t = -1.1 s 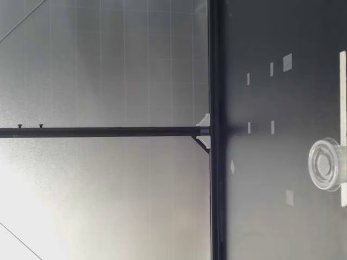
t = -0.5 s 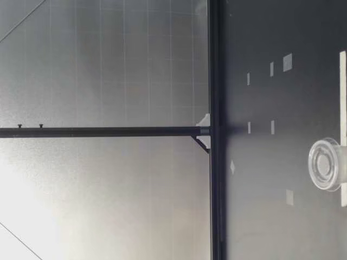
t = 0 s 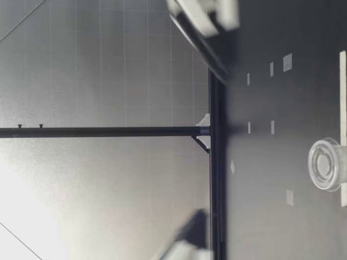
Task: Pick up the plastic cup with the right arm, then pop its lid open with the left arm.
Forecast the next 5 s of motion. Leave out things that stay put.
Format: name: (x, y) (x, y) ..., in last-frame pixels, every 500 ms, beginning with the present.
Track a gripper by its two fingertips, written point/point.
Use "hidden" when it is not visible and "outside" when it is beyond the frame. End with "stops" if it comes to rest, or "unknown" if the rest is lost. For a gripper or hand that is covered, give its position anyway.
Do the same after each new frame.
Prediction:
clear plastic cup: (333, 165) (333, 165) (333, 165) (333, 164) (333, 163) (333, 162) (310, 153) (272, 139) (234, 126) (188, 102) (199, 97)
clear plastic lid: (323, 165) (323, 165) (323, 165) (323, 165) (324, 167) (325, 169) (302, 162) (264, 149) (226, 136) (177, 110) hidden
right gripper: (234, 76)/(225, 83) (321, 113)/(302, 112) (342, 130)/(322, 127) (346, 141)/(328, 136) (346, 147)/(332, 140) (346, 153)/(336, 144) (327, 147)/(315, 139) (293, 133)/(279, 128) (259, 119)/(242, 117) (213, 98)/(198, 96) (228, 97)/(210, 95)
left gripper: (204, 212)/(200, 210) (291, 188)/(284, 183) (307, 181)/(299, 176) (310, 182)/(303, 177) (319, 184)/(312, 179) (329, 186)/(322, 181) (318, 185)/(312, 181) (295, 184)/(289, 179) (271, 182)/(265, 178) (177, 157)/(226, 157) (91, 154)/(167, 144)

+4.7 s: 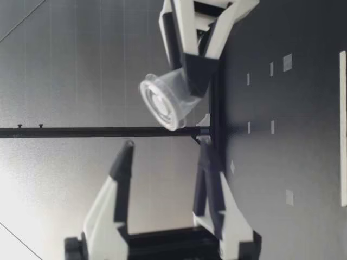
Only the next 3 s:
clear plastic cup: (172, 97) (217, 97) (182, 87) (130, 77) (139, 78) stops
right gripper: (198, 95)/(183, 92) (248, 98)/(228, 96) (208, 93)/(202, 97) (149, 87)/(158, 96) (159, 88)/(168, 97) stops
left gripper: (129, 142)/(205, 141) (65, 162)/(142, 147) (80, 180)/(124, 159) (150, 185)/(153, 168) (167, 184)/(162, 168) stops

